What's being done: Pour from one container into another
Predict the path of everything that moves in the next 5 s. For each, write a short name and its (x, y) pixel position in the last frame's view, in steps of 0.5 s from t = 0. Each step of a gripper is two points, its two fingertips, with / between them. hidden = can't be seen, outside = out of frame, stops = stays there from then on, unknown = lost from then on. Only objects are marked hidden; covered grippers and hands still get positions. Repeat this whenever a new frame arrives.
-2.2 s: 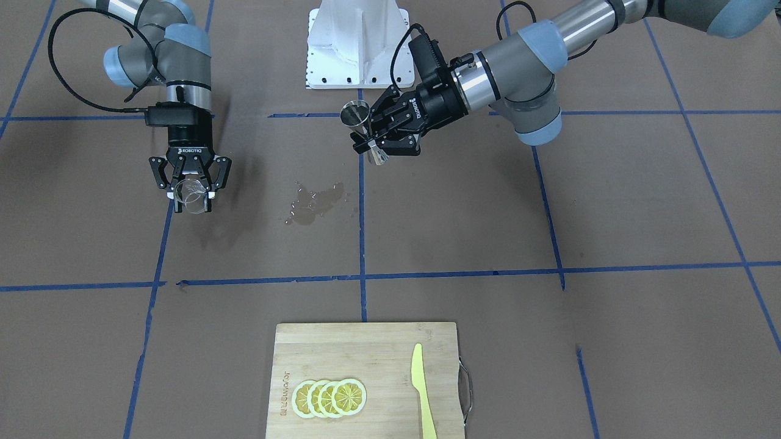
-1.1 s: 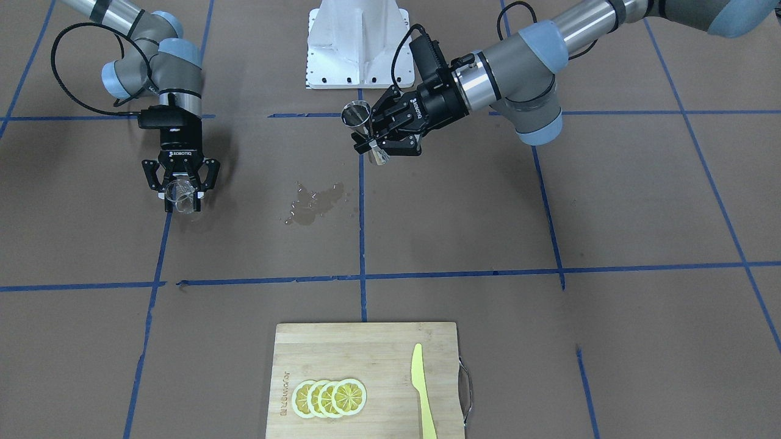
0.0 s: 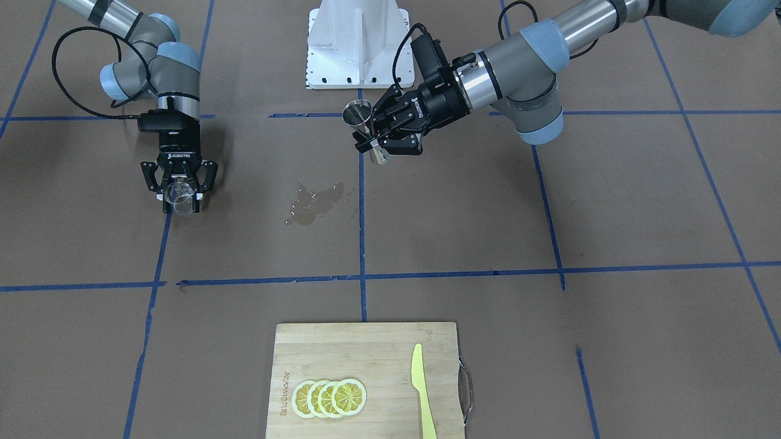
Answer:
steel double-cone jigger: (366, 130) (366, 129) (366, 129) (366, 129) (366, 127) (366, 126) (367, 121) (367, 115) (397, 113) (453, 114) (512, 121)
robot's left gripper: (358, 149)/(356, 140) (358, 149)/(356, 140) (358, 148)/(355, 139) (357, 147)/(355, 138) (357, 146)/(355, 137) (356, 143)/(354, 134) (356, 143)/(354, 134) (356, 139)/(353, 130) (372, 130)/(368, 120) (427, 135)/(421, 125) (501, 148)/(490, 139)
robot's right gripper: (194, 213)/(169, 214) (205, 207)/(161, 208) (208, 194)/(161, 197) (189, 190)/(136, 194) (125, 233)/(67, 236) (10, 228)/outside outside outside stops

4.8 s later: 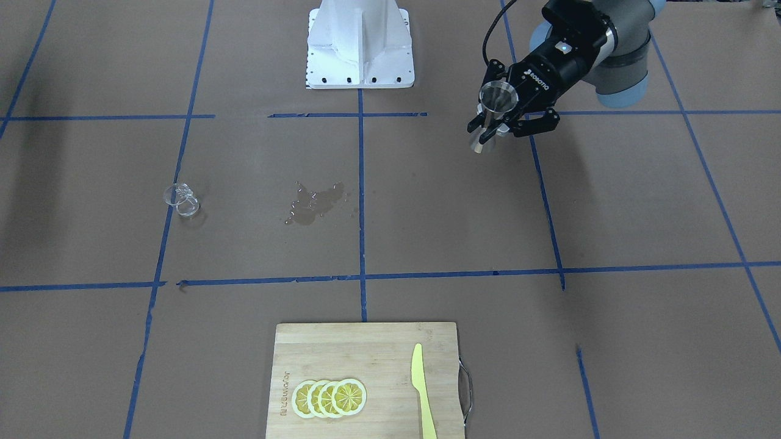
steel double-cone jigger: (492, 115) (559, 134) (605, 149) (606, 153) (605, 161) (607, 168) (612, 173) (616, 178) (601, 174) (589, 172) (583, 171)
robot's left gripper: (478, 140)/(468, 131) (569, 170)/(556, 163) (624, 181)/(610, 177) (619, 183)/(606, 179) (601, 184)/(588, 182) (614, 196)/(602, 195) (610, 198)/(599, 198) (621, 200)/(610, 200) (603, 195)/(593, 195) (587, 190)/(577, 190) (584, 191)/(574, 190)

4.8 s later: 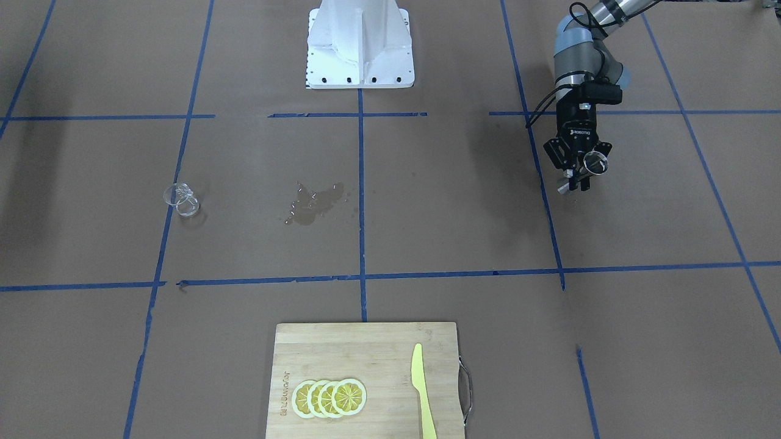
steel double-cone jigger: (583, 172) (581, 169) (579, 166) (576, 162) (568, 159) stops
robot's left gripper: (585, 191)/(575, 191) (587, 188)/(578, 188) (592, 187)/(582, 187) (580, 183)/(570, 183) (568, 178)/(559, 178) (567, 178)/(557, 177) stops

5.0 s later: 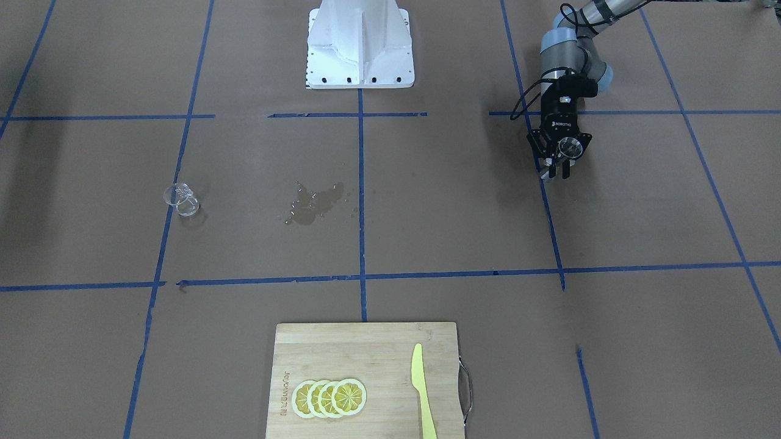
robot's left gripper: (566, 179)/(552, 178) (569, 178)/(552, 177) (572, 178)/(550, 176) (581, 173)/(542, 170) (586, 168)/(547, 165) (576, 156)/(537, 152) (581, 144)/(541, 140) (591, 132)/(551, 126) (573, 98)/(529, 90) (488, 51)/(439, 41) (466, 37)/(415, 26)

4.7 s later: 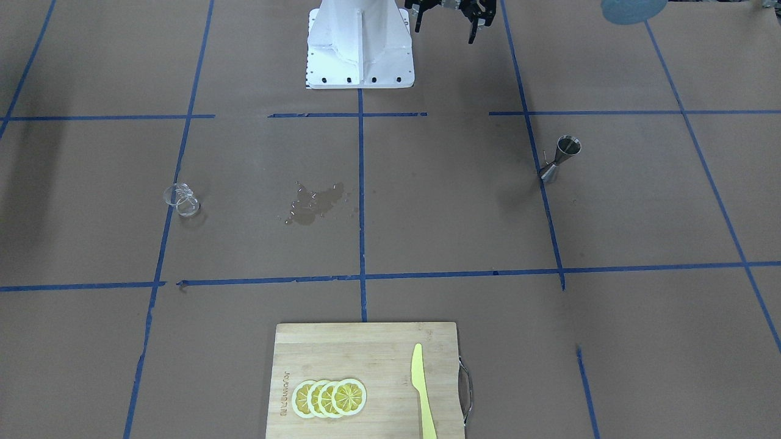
robot's left gripper: (472, 41)/(422, 30) (471, 41)/(421, 29) (498, 57)/(450, 46) (499, 59)/(452, 44) (540, 73)/(490, 61) (595, 70)/(533, 76) (609, 60)/(542, 86) (570, 61)/(508, 81) (511, 53)/(460, 46) (509, 46)/(461, 31) (558, 56)/(506, 51)

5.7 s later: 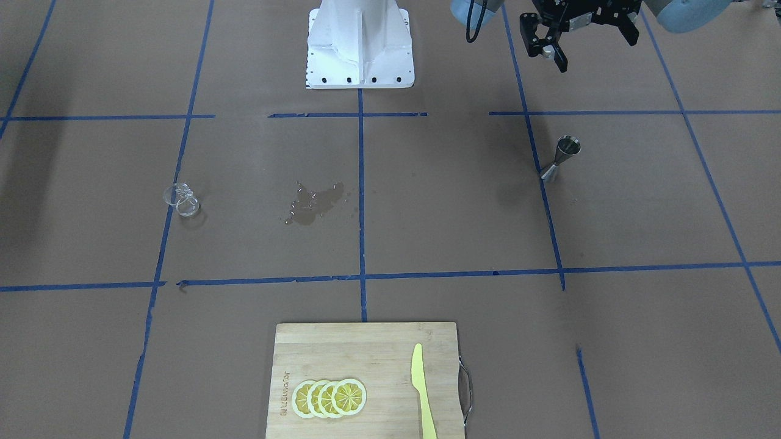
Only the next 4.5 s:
robot's left gripper: (635, 42)/(570, 67) (608, 39)/(544, 56) (555, 49)/(504, 28) (635, 71)/(590, 38) (714, 128)/(653, 104) outside outside outside outside outside

